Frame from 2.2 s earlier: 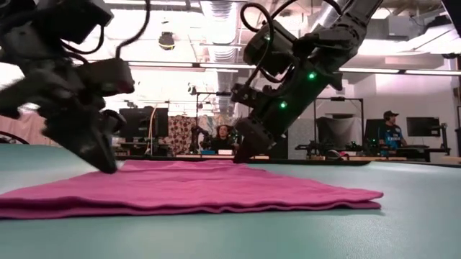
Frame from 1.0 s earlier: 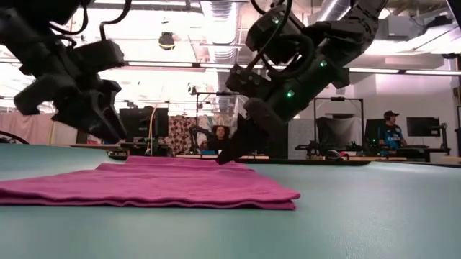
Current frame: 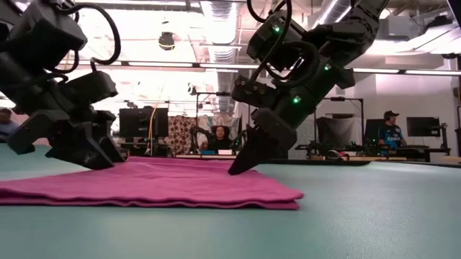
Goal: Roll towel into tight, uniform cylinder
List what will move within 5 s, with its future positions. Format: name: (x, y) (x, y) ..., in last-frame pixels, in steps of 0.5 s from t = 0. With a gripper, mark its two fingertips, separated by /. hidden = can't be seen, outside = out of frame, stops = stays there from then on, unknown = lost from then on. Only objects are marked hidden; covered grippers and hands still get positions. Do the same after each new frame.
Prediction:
magenta towel: (165, 184) (168, 184) (169, 183) (177, 173) (192, 152) (210, 136) (216, 123) (214, 112) (213, 101) (213, 112) (216, 139)
robot's left gripper: (116, 173)/(107, 180) (106, 181)/(97, 187) (97, 187)/(96, 187) (105, 167)/(105, 167) (142, 118)/(142, 118) (169, 99)/(169, 99) (187, 78)/(187, 78) (181, 94)/(181, 94) (174, 41)/(174, 41) (164, 83)/(164, 83) (175, 109)/(175, 109)
robot's right gripper: (224, 176)/(228, 171) (228, 196)/(232, 192) (229, 192)/(229, 192) (231, 152)/(232, 152) (236, 115)/(236, 115) (240, 88)/(241, 88) (251, 82)/(252, 82) (249, 92)/(249, 92) (261, 37)/(262, 36) (262, 87)/(262, 87) (260, 119)/(260, 118)

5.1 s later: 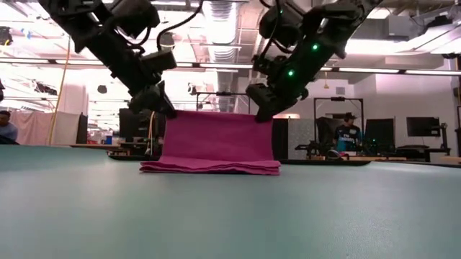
magenta towel: (216, 144) (237, 159) (231, 167) (237, 168) (232, 168) (227, 168) stops
robot's left gripper: (176, 113)/(176, 113) (177, 140)/(177, 144) (183, 162)/(183, 166) (179, 164)/(178, 167) (159, 113)/(153, 114) (189, 86)/(179, 90) (179, 88)/(176, 89) (175, 105)/(174, 105) (168, 109)/(162, 109) (164, 119)/(154, 127) (167, 152)/(155, 165)
robot's right gripper: (258, 122)/(259, 121) (263, 130)/(266, 129) (250, 130)/(256, 128) (261, 152)/(261, 147) (267, 161)/(263, 147) (266, 163)/(259, 150) (254, 153)/(250, 145) (265, 163)/(265, 162) (267, 164)/(267, 163) (251, 112)/(252, 112) (259, 119)/(260, 120)

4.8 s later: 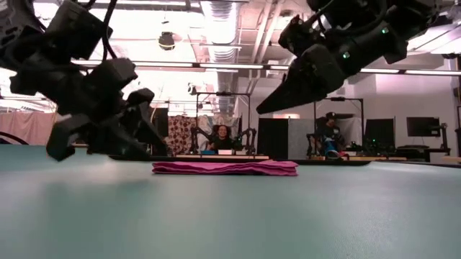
magenta towel: (225, 168) (230, 168) (230, 168) (230, 168) (225, 165) (219, 162) (218, 158) (219, 158) (227, 165) (231, 166) (232, 166)
robot's left gripper: (165, 143)/(153, 155) (173, 166)/(162, 180) (164, 183)/(159, 191) (158, 190)/(158, 190) (157, 186)/(157, 187) (150, 160)/(150, 160) (161, 134)/(161, 134) (170, 134)/(170, 134) (172, 162)/(172, 162) (167, 175)/(167, 176) (165, 178)/(165, 178)
robot's right gripper: (255, 111)/(255, 112) (262, 123)/(262, 123) (265, 120)/(264, 122) (268, 130)/(269, 127) (256, 172)/(256, 172) (266, 184)/(266, 184) (264, 185)/(264, 184) (264, 187)/(264, 187) (265, 189)/(265, 188) (267, 132)/(267, 132) (292, 158)/(288, 148)

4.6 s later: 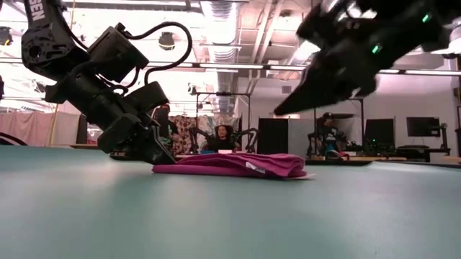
robot's right gripper: (271, 117)/(271, 117) (284, 163)/(283, 147) (272, 180)/(272, 149) (270, 170)/(273, 141) (274, 136)/(283, 120) (263, 151)/(269, 134) (221, 149)/(232, 130) (235, 155)/(243, 128) (220, 150)/(233, 127) (235, 167)/(247, 144) (262, 152)/(270, 129)

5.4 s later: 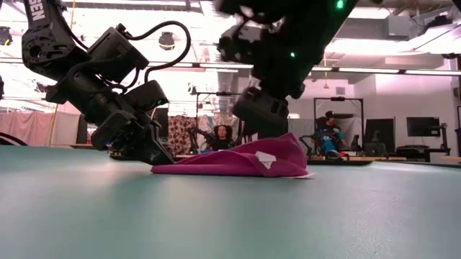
robot's right gripper: (245, 137)/(257, 116) (227, 162)/(241, 140) (257, 166)/(268, 143) (259, 140)/(272, 118) (240, 139)/(256, 119) (219, 142)/(236, 124) (224, 174)/(238, 151) (250, 175)/(262, 150) (270, 142)/(280, 118) (274, 111)/(286, 91) (271, 159)/(281, 135)

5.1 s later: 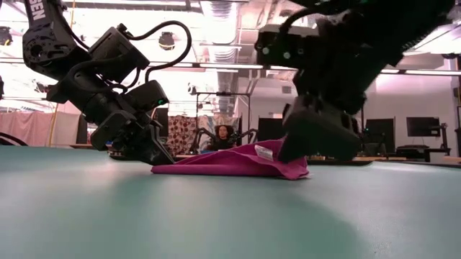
robot's right gripper: (274, 165)/(284, 140) (280, 185)/(290, 158) (279, 191)/(286, 168) (283, 184)/(287, 165) (286, 166)/(289, 151) (292, 159)/(294, 144) (287, 130)/(290, 119) (267, 102)/(270, 97) (273, 180)/(273, 174) (279, 166)/(279, 164) (280, 155)/(280, 154)

